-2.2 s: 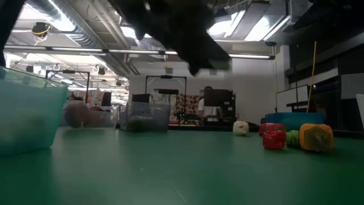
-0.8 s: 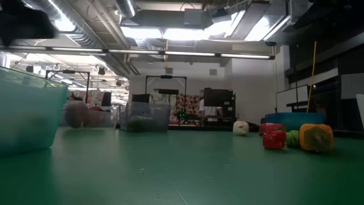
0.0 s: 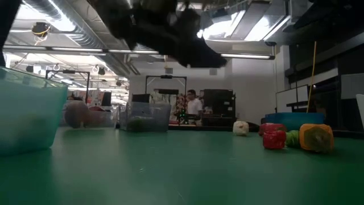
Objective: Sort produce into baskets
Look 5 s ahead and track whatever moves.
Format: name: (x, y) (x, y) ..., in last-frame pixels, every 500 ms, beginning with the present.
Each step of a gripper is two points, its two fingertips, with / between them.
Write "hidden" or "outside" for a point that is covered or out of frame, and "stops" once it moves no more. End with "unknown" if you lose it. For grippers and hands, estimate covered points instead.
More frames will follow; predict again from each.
pale white vegetable: (241, 128) (241, 128) (241, 128) (241, 128) (241, 128) (240, 128) (241, 124) (237, 99) (192, 24) hidden hidden
robot's left gripper: (221, 64)/(225, 61) (239, 86)/(246, 83) (241, 101)/(252, 101) (238, 119)/(250, 120) (235, 132)/(248, 134) (238, 132)/(248, 133) (239, 133)/(247, 132) (248, 107)/(255, 105) (191, 38)/(187, 25) outside outside

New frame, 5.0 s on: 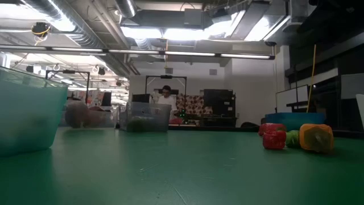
robot's left gripper: outside (66, 45)/(26, 27) (198, 64)/(202, 66) (258, 93)/(264, 88) (257, 89)/(255, 80) (253, 91)/(251, 78) (253, 92)/(253, 79) (245, 96)/(247, 87) (230, 101)/(235, 94) (237, 97)/(245, 92) (248, 85)/(261, 78)
robot's right gripper: (300, 35)/(300, 50) (300, 35)/(300, 50) (300, 35)/(300, 50) (300, 34)/(300, 50) (300, 34)/(300, 50) (299, 33)/(301, 50) (300, 33)/(299, 49) (299, 36)/(298, 48) (287, 45)/(288, 55) (278, 30)/(279, 42) (279, 30)/(279, 41)

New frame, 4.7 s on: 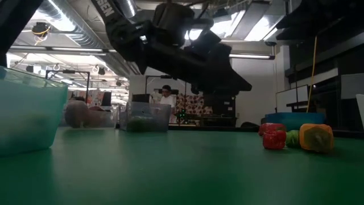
robot's left gripper: (239, 92)/(250, 87) (258, 79)/(270, 71) (278, 100)/(295, 96) (274, 121)/(291, 120) (275, 143)/(289, 143) (279, 128)/(286, 126) (276, 99)/(282, 96) (274, 115)/(286, 113) (267, 122)/(282, 121) (275, 135)/(292, 136) (276, 140)/(284, 140)
robot's right gripper: (278, 30)/(279, 41) (281, 28)/(278, 40) (283, 28)/(279, 41) (284, 31)/(280, 44) (285, 32)/(280, 44) (286, 35)/(281, 46) stops

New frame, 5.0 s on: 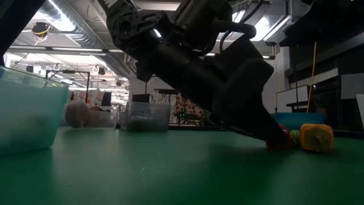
small red pepper: (279, 139) (279, 136) (277, 100) hidden hidden hidden hidden hidden hidden hidden hidden
long red chili pepper: (272, 130) (272, 130) (272, 130) (272, 130) (272, 130) (272, 130) (272, 130) (272, 130) (272, 130) (277, 130) (282, 131)
robot's left gripper: (276, 140)/(284, 140) (278, 138)/(282, 138) (278, 104)/(282, 103) (298, 47)/(302, 44) (359, 37)/outside outside outside (294, 72)/(316, 70) (272, 113)/(291, 111) (272, 128)/(291, 127) (279, 131)/(291, 130)
robot's right gripper: (287, 37)/(282, 48) (288, 38)/(283, 49) (288, 39)/(283, 50) (288, 38)/(283, 49) (288, 39)/(283, 49) (288, 40)/(283, 49) (288, 40)/(283, 50) (292, 46)/(287, 55) (291, 44)/(286, 54) (291, 44)/(286, 54) (293, 47)/(288, 56)

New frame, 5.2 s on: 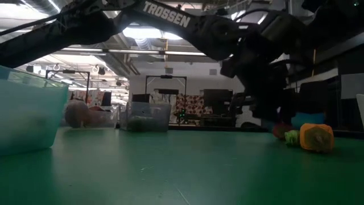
long red chili pepper: (284, 131) (279, 131) (279, 131) (279, 131) (279, 131) (280, 131) (266, 130) (256, 129) (256, 129) (257, 129) (252, 129)
robot's left gripper: (283, 126)/(291, 126) (276, 114)/(277, 114) (266, 110)/(267, 111) (277, 104)/(293, 107) (276, 124)/(297, 128) (281, 128)/(292, 130) (281, 128)/(282, 128) (281, 79)/(291, 83) (264, 108)/(274, 114) (265, 125)/(274, 128) (255, 133)/(265, 138)
robot's right gripper: (293, 47)/(288, 56) (293, 47)/(288, 56) (293, 47)/(288, 56) (293, 47)/(288, 56) (293, 47)/(288, 56) (295, 49)/(289, 58) (295, 48)/(289, 57) (298, 40)/(293, 50) stops

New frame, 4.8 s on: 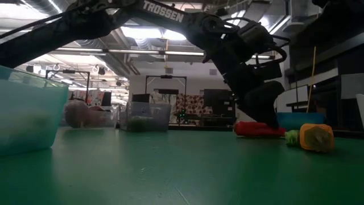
long red chili pepper: (258, 129) (244, 130) (244, 125) (295, 71) (345, 20) (361, 47) (357, 61) (361, 60) hidden hidden hidden
robot's left gripper: (264, 129)/(275, 133) (253, 134)/(263, 138) (257, 131)/(261, 132) (291, 93)/(298, 92) outside outside outside outside outside (322, 15)/(339, 4) (321, 89)/(349, 80)
robot's right gripper: (299, 41)/(294, 50) (299, 41)/(294, 51) (299, 41)/(294, 51) (295, 34)/(303, 39) (308, 11)/(315, 19) (312, 2)/(316, 14) (312, 2)/(316, 15) (315, 11)/(319, 22) (323, 3)/(318, 20) (337, 11)/(328, 30) (334, 13)/(327, 31)

